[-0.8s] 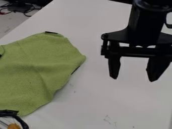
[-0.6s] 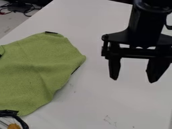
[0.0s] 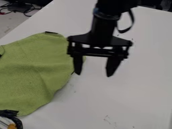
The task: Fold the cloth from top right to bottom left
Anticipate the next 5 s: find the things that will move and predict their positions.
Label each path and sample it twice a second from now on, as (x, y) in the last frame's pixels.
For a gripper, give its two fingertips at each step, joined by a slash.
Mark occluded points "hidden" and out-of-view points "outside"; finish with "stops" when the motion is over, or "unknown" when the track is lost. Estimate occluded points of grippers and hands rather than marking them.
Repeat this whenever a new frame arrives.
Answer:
green cloth: (33, 71) (33, 71) (33, 71) (33, 71) (32, 71) (32, 72) (30, 71) (25, 68) (20, 65) (17, 66) (16, 67)
black robot gripper: (78, 75)/(109, 77) (63, 68)/(87, 69) (60, 74)/(82, 74) (58, 77)/(78, 77) (60, 74)/(74, 74) (62, 71)/(71, 71) (53, 68)/(59, 67) (27, 64)/(34, 62) (2, 60)/(10, 57) (0, 62)/(2, 59) (0, 69)/(1, 65)

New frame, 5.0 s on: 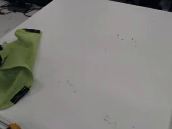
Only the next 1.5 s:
black robot gripper: (0, 69)/(1, 65) outside (1, 52)/(27, 48) (30, 56)/(53, 51)

